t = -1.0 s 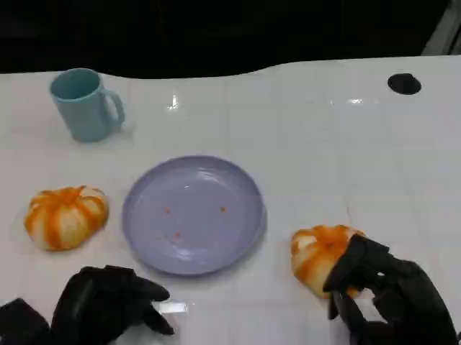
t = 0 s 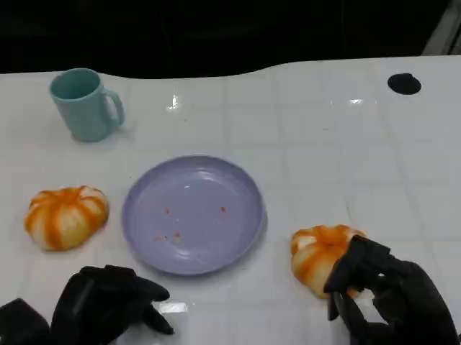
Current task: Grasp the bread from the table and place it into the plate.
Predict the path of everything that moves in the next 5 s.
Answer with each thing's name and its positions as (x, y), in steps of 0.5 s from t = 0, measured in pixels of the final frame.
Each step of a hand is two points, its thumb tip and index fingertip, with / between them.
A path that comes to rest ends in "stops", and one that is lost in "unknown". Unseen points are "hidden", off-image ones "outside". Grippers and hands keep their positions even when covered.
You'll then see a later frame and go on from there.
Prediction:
orange-striped bread roll: (332, 261) (332, 261) (332, 261) (332, 261) (332, 261) (328, 258) (321, 252) (313, 238) (285, 214) (241, 199) (207, 202)
left robot hand: (173, 333)/(169, 295) (175, 332)/(171, 295) (176, 331)/(172, 295) (178, 331)/(174, 295) (179, 333)/(175, 296) (179, 334)/(176, 296) (179, 334)/(176, 296) (179, 334)/(175, 297) (180, 334)/(176, 297) (183, 335)/(180, 299) (185, 336)/(183, 300)
right robot hand: (336, 294)/(325, 290) (345, 298)/(319, 265) (355, 302)/(312, 240) (353, 298)/(305, 232) (351, 295)/(305, 232) (342, 288)/(304, 234) (329, 278)/(300, 235) (320, 269)/(299, 228) (295, 249)/(277, 207) (254, 234)/(234, 193) (224, 227)/(201, 184)

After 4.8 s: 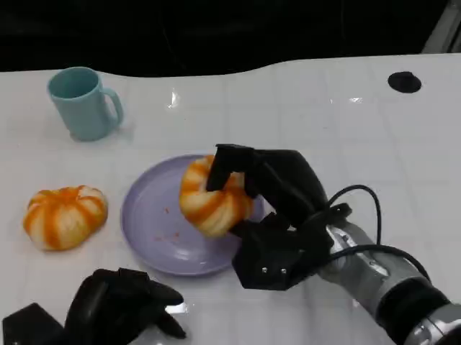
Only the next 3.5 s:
orange-striped bread roll: (216, 196) (193, 211) (174, 224) stops
right robot hand: (230, 229)/(208, 189) (215, 225)/(191, 177) (206, 225)/(181, 169) (231, 239)/(207, 180) (275, 246)/(254, 211) (323, 275)/(307, 264) (340, 298)/(327, 296) (341, 295)/(328, 293)

